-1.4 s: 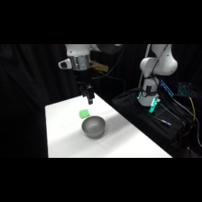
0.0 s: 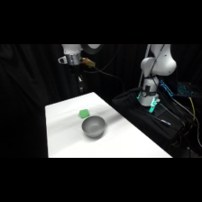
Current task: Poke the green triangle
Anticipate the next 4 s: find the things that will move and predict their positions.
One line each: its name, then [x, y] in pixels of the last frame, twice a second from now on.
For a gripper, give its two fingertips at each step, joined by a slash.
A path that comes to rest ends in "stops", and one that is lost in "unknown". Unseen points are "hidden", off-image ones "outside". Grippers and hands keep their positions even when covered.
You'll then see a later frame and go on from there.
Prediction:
gripper: [80, 89]/[81, 91] [76, 92]/[76, 92] [75, 101]/[75, 101] [79, 107]/[79, 107] [81, 111]/[81, 111] [81, 111]/[81, 111] [79, 104]/[79, 105] [81, 97]/[80, 100] [80, 87]/[80, 91]

